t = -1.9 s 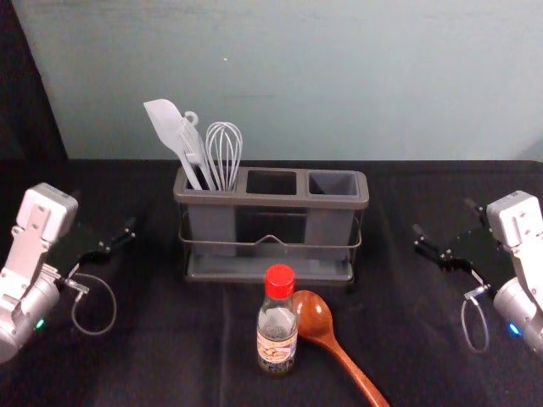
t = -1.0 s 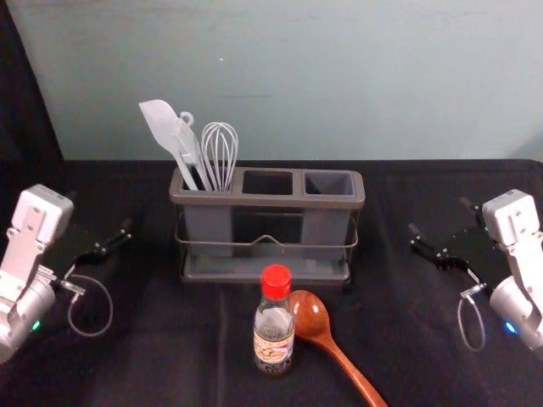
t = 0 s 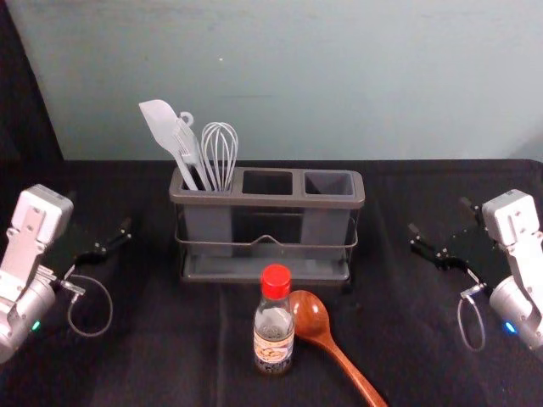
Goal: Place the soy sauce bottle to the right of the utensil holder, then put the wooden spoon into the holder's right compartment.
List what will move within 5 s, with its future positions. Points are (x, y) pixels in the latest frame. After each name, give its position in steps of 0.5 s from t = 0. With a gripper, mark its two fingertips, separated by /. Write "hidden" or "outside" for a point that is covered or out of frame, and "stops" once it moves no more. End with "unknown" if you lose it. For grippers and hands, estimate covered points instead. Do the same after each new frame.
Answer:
robot's right gripper: (412, 228)/(460, 202) (425, 219)/(476, 193) (448, 225)/(503, 193) (397, 316)/(436, 262) (322, 356)/(352, 296) (285, 324)/(318, 269) (258, 307)/(294, 257) (246, 315)/(282, 265) (247, 311)/(279, 267) (256, 298)/(272, 277) (261, 300)/(275, 280)

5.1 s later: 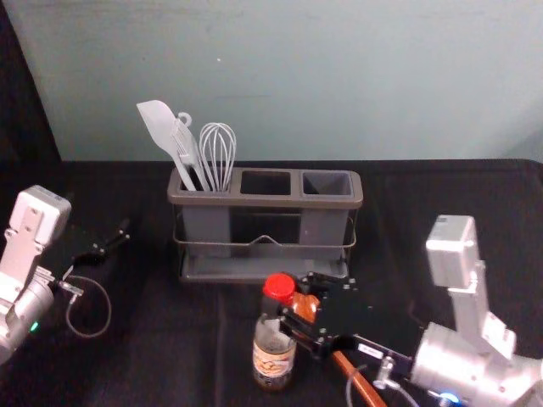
soy sauce bottle with red cap: (276, 335) (370, 309) (407, 278) (407, 245) (397, 225) (390, 218) (386, 221) (382, 223) stops
robot's right gripper: (269, 302)/(283, 281) (381, 278)/(397, 261) (423, 241)/(440, 227) (412, 204)/(428, 194) (396, 183)/(412, 174) (391, 180)/(406, 171) (383, 184)/(398, 174) (379, 186)/(397, 174) (372, 191)/(407, 169) (393, 170)/(433, 144) (342, 240)/(377, 197)

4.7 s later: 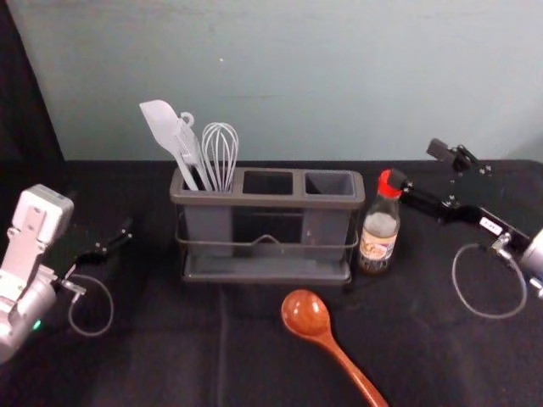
wooden spoon: (330, 343) (330, 343) (330, 343) (329, 343) (329, 343) (328, 343) (328, 343) (328, 343) (326, 323) (319, 271) (315, 211)
robot's right gripper: (387, 178)/(426, 147) (316, 277)/(351, 234) (294, 336)/(332, 302) (297, 336)/(334, 301) (282, 330)/(317, 295) (276, 330)/(312, 295) (277, 329)/(311, 295) (279, 327)/(309, 297) (275, 314)/(305, 284) (268, 261)/(301, 225) (278, 178)/(317, 138)

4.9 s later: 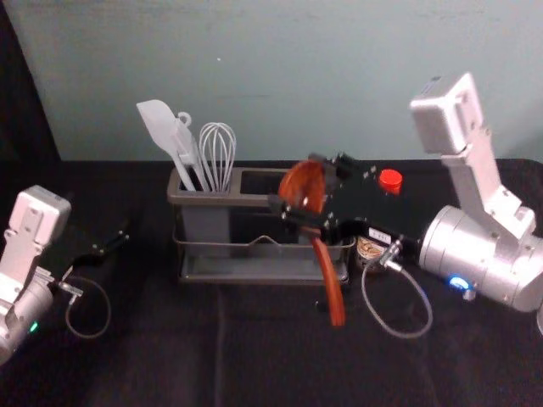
wooden spoon: (314, 229) (318, 139) (322, 50) (320, 56) (318, 65) (319, 85) (319, 105) (321, 135) (318, 166) (317, 181) (316, 182)
robot's right gripper: (274, 199)/(311, 159) (290, 79)/(334, 43) outside (283, 10)/outside (289, 23)/outside (290, 45)/(329, 21) (289, 66)/(327, 42) (294, 96)/(332, 74) (297, 131)/(332, 109) (298, 148)/(331, 125) (297, 151)/(330, 128)

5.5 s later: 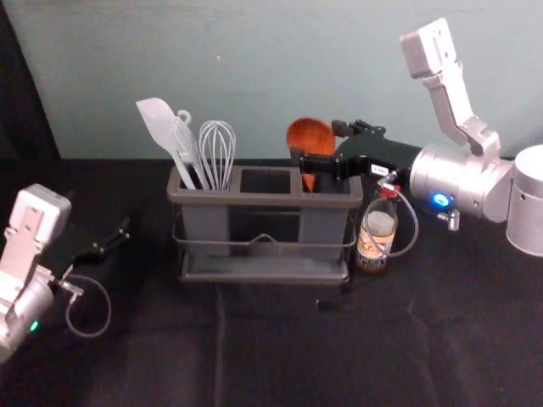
robot's right gripper: (294, 155)/(334, 128) (295, 154)/(334, 127) (294, 155)/(334, 128) (307, 149)/(352, 122) (320, 172)/(374, 144) (344, 214)/(404, 191) (376, 251)/(437, 237) (371, 268)/(429, 254) stops

